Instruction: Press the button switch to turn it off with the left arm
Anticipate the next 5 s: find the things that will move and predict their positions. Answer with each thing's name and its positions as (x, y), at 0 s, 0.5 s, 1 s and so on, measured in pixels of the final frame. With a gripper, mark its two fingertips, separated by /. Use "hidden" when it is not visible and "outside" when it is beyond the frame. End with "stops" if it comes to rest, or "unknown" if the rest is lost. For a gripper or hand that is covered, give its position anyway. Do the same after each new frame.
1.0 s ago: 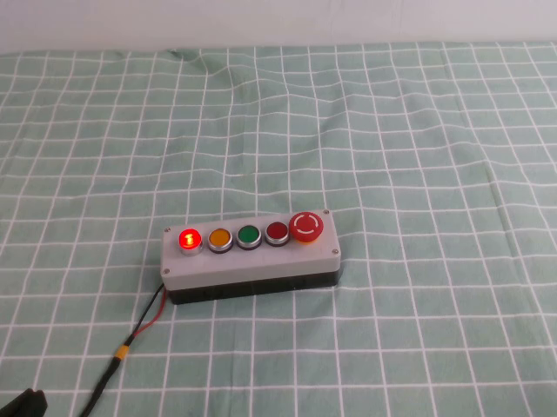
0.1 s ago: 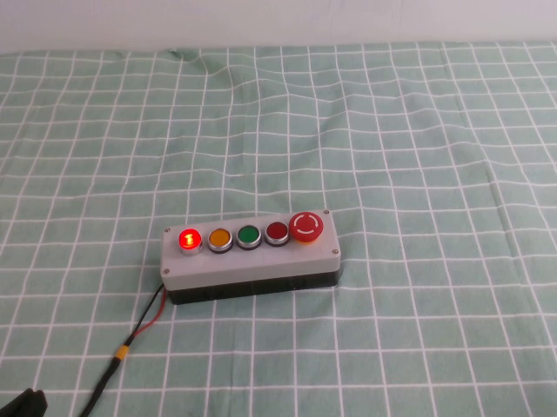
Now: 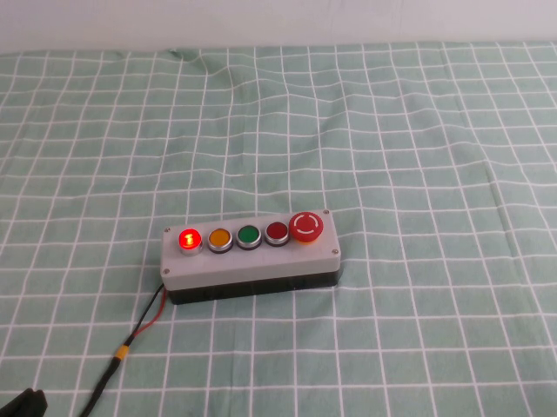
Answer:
robot's left gripper: (36, 406)/(36, 406) (25, 383)/(25, 383) outside outside outside outside (74, 153)/(74, 153) (162, 207)/(162, 207) (187, 236)/(187, 236) (186, 234)/(186, 234) (114, 146)/(114, 146)

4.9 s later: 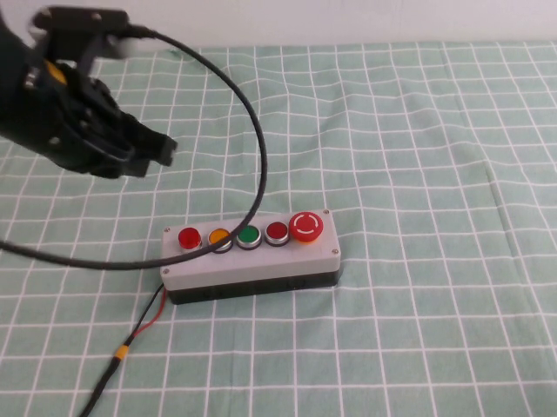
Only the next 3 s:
robot's left gripper: (139, 164)/(139, 164) outside outside outside outside (16, 370)/(16, 370) (30, 405)/(30, 405)

